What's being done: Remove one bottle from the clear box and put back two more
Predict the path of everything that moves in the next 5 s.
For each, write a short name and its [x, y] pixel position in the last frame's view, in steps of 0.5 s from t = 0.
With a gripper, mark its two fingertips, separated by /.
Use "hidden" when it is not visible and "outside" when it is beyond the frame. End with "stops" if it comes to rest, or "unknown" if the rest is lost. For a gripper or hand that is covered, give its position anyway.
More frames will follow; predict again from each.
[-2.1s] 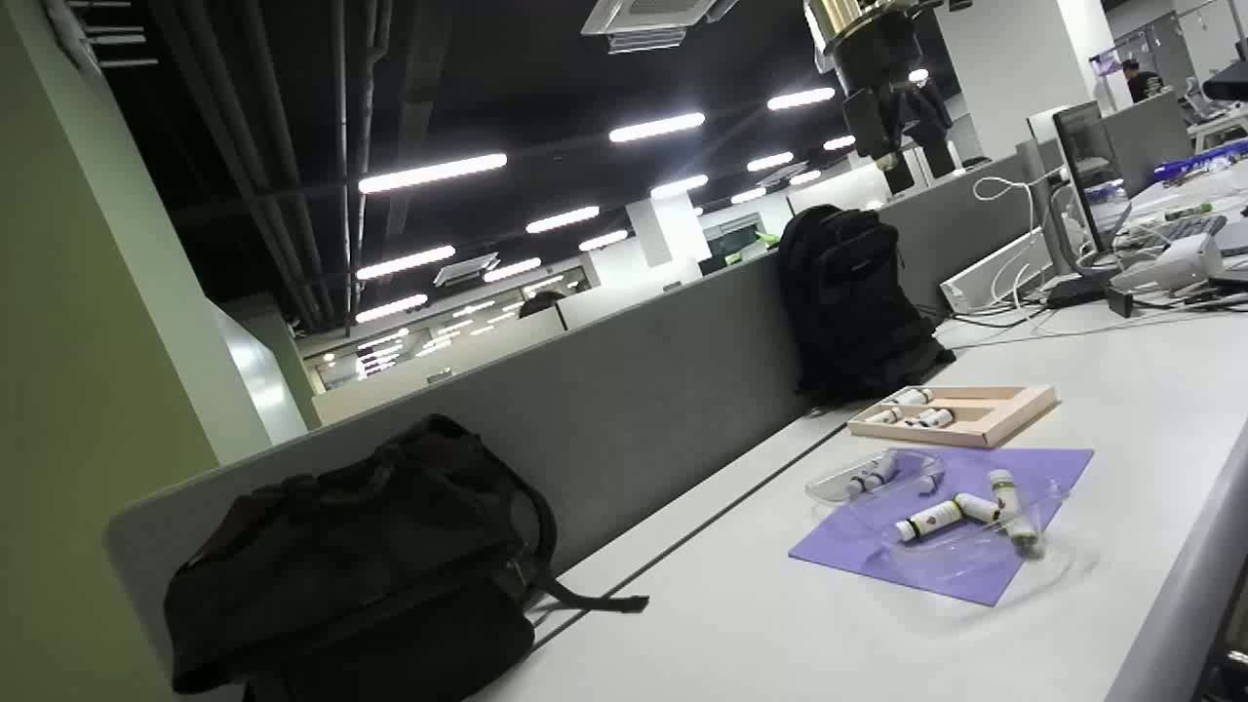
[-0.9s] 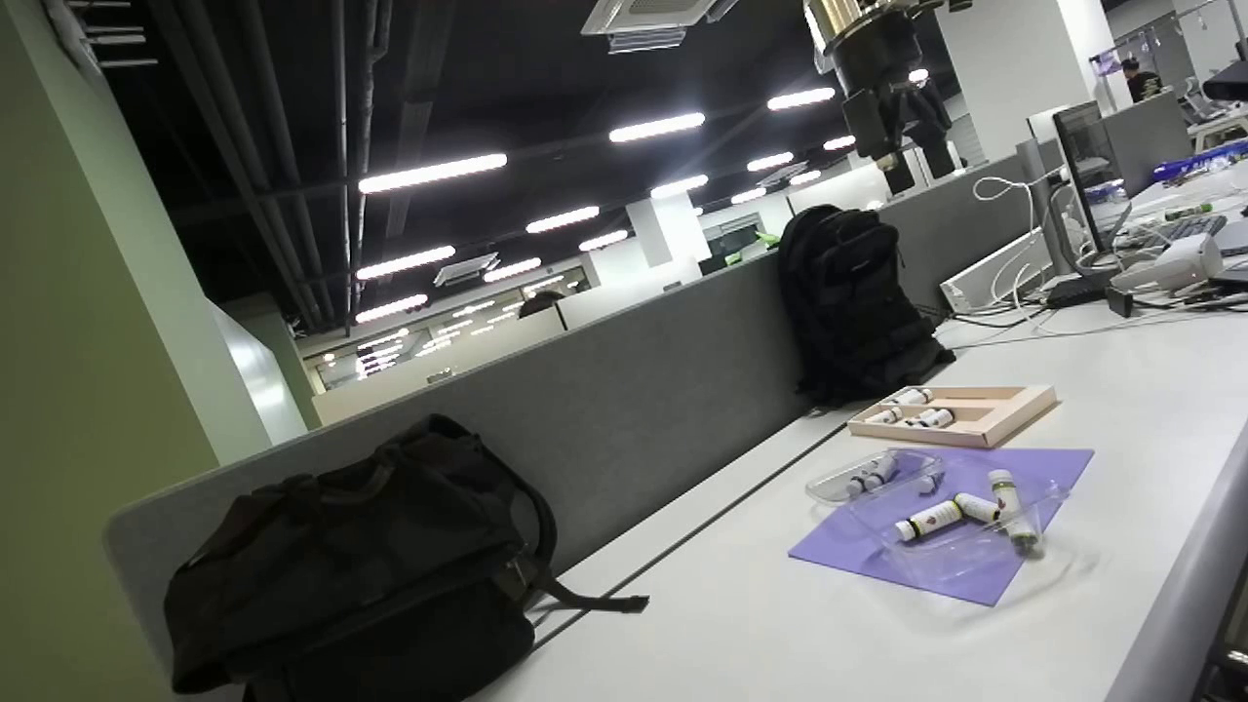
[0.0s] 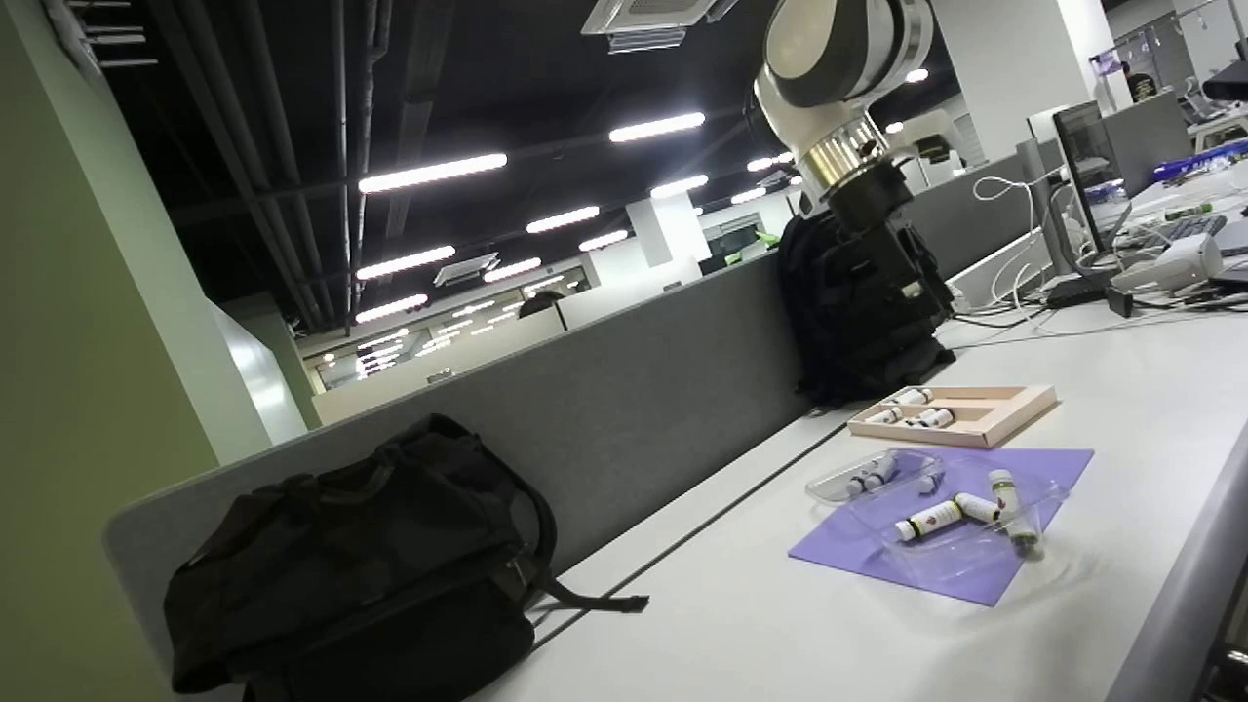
white bottle with dark cap: [1012, 513] [1012, 513] [1012, 513] [1012, 513] [1012, 513] [1012, 513] [1011, 514] [967, 535] [934, 550] stops
gripper: [941, 304]/[931, 314] [979, 359]/[970, 371] [981, 363]/[974, 376] [968, 392]/[968, 409] [971, 426]/[974, 446] [983, 450]/[987, 471] [979, 465]/[981, 484] [961, 483]/[959, 500] [963, 483]/[959, 500] [952, 488]/[919, 509] [959, 508]/[907, 534]

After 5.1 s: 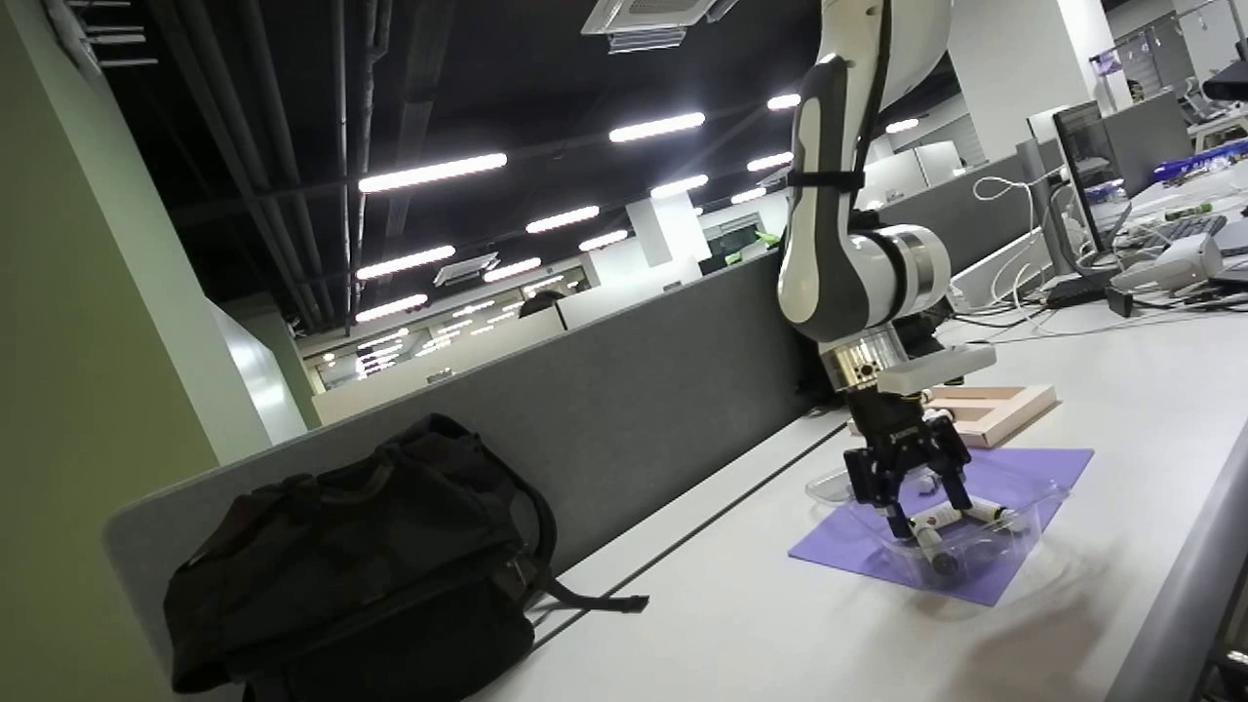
white bottle with dark cap: [934, 550] [934, 550] [936, 552] [936, 553] [946, 510] [962, 445] [1014, 401] [1024, 421] [1027, 450] stops
gripper: [960, 509]/[907, 535] [963, 512]/[910, 539] [960, 535]/[912, 559] [938, 552]/[918, 563] [938, 541]/[921, 550] [957, 451]/[942, 459] [1015, 395]/[1001, 403] [1012, 430]/[1002, 439] [1020, 456]/[1008, 471] [987, 430]/[961, 458] [980, 417]/[950, 447]

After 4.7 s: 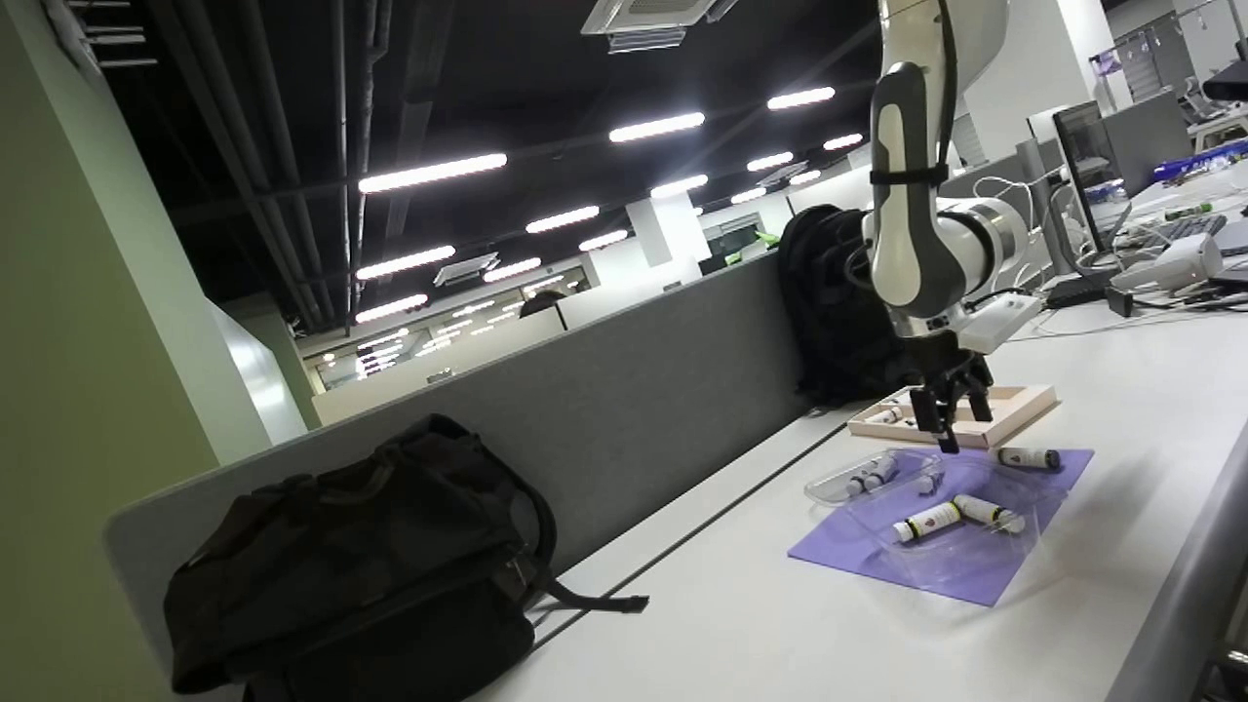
gripper: [981, 421]/[952, 450] [980, 418]/[950, 447] [980, 408]/[954, 438] [994, 396]/[969, 428] [986, 415]/[960, 448] [956, 429]/[920, 456] [950, 432]/[912, 456] [973, 429]/[923, 448] [962, 444]/[900, 454] [962, 445]/[899, 453] [957, 441]/[892, 436]

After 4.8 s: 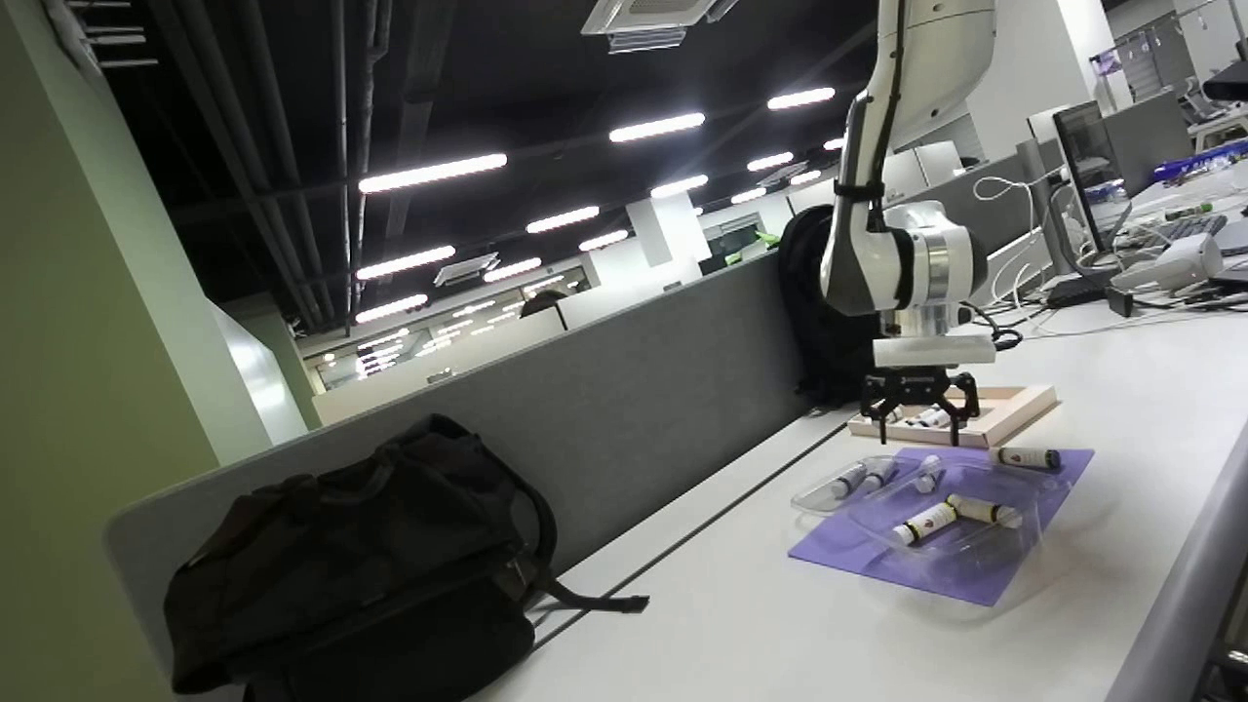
small white bottle: [930, 476] [930, 476] [930, 476] [928, 476] [928, 476] [928, 476] [928, 476] [927, 474] [932, 443] [934, 434] [948, 480]
gripper: [952, 443]/[888, 443] [985, 444]/[918, 439] [990, 454]/[924, 448] [977, 461]/[911, 457] [975, 468]/[908, 467] [973, 471]/[909, 470] [949, 479]/[917, 479] [941, 479]/[919, 478] [952, 442]/[929, 444] [947, 433]/[924, 437] [951, 477]/[928, 484]

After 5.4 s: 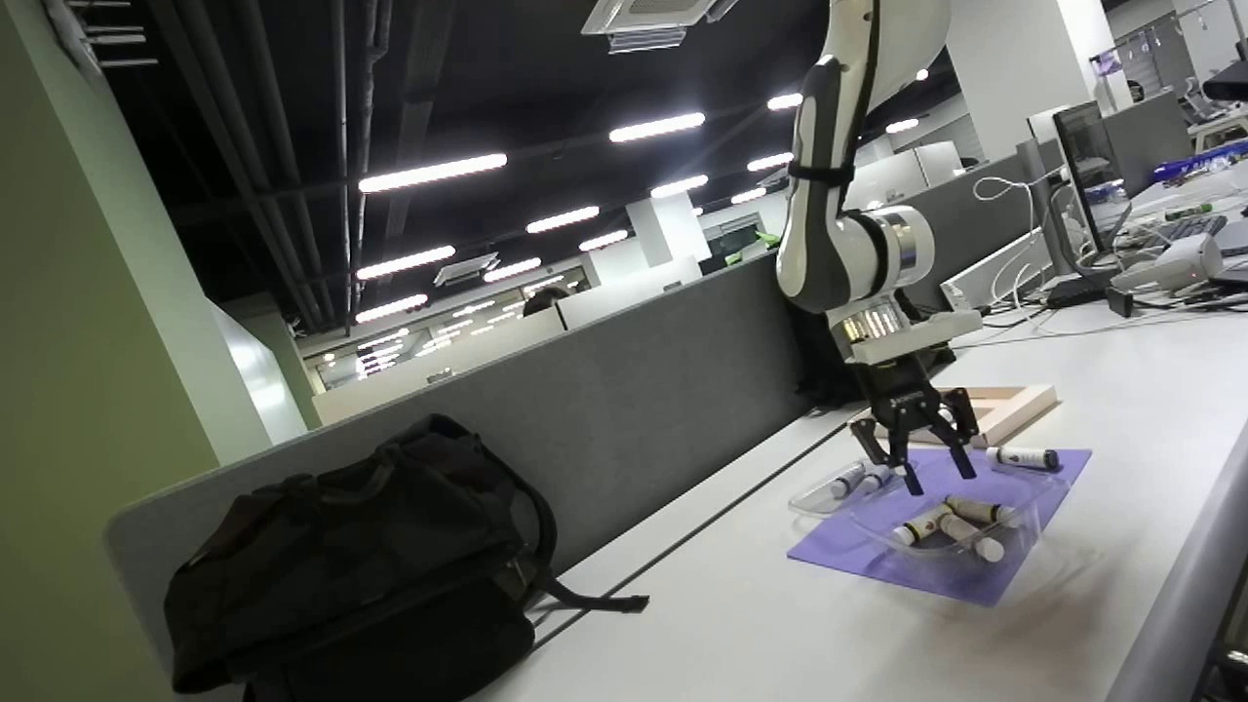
gripper: [967, 478]/[920, 493] [963, 428]/[896, 441] [959, 410]/[893, 410] [974, 420]/[912, 415] [968, 436]/[910, 432] [953, 449]/[897, 446] [950, 459]/[894, 459] [960, 456]/[903, 459] [965, 455]/[908, 459] [956, 471]/[897, 475] [930, 478]/[871, 481]

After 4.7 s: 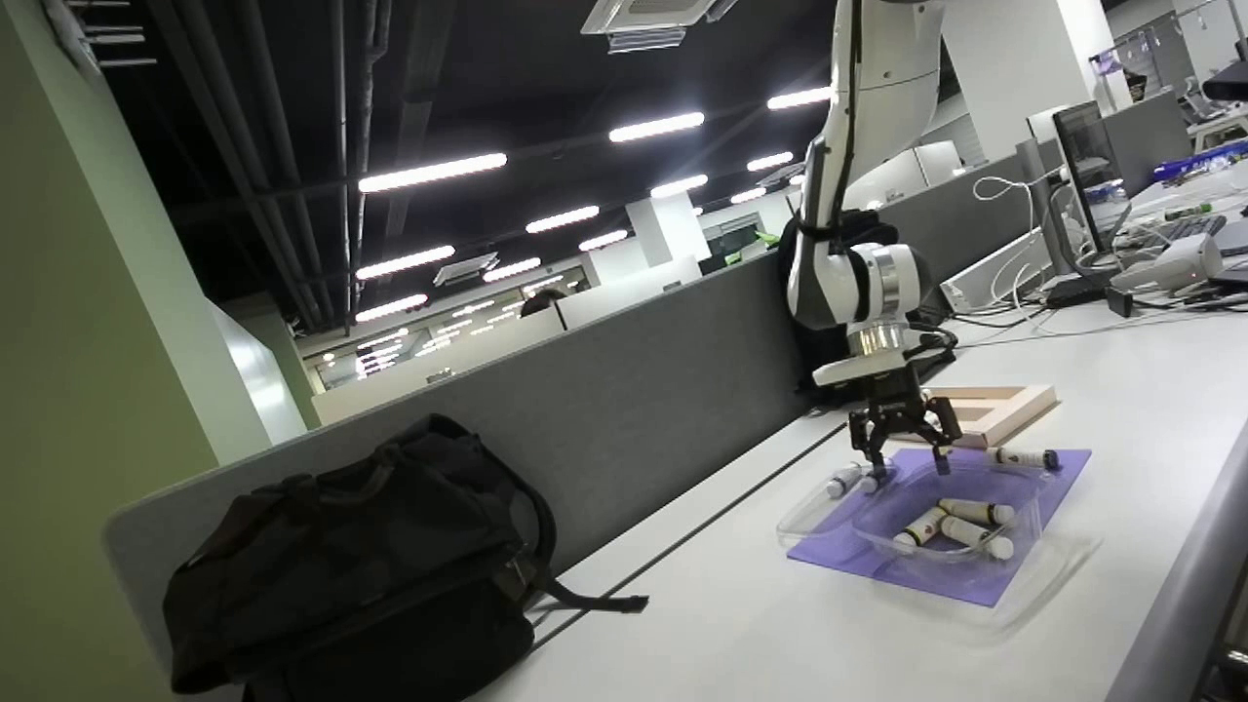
gripper: [944, 475]/[886, 479] [929, 475]/[870, 477] [931, 461]/[873, 462] [922, 456]/[864, 457] [925, 461]/[866, 462] [921, 465]/[863, 467] [918, 466]/[860, 468] [903, 470]/[861, 471] [893, 476]/[881, 476] [891, 476]/[890, 476] [915, 476]/[885, 479]

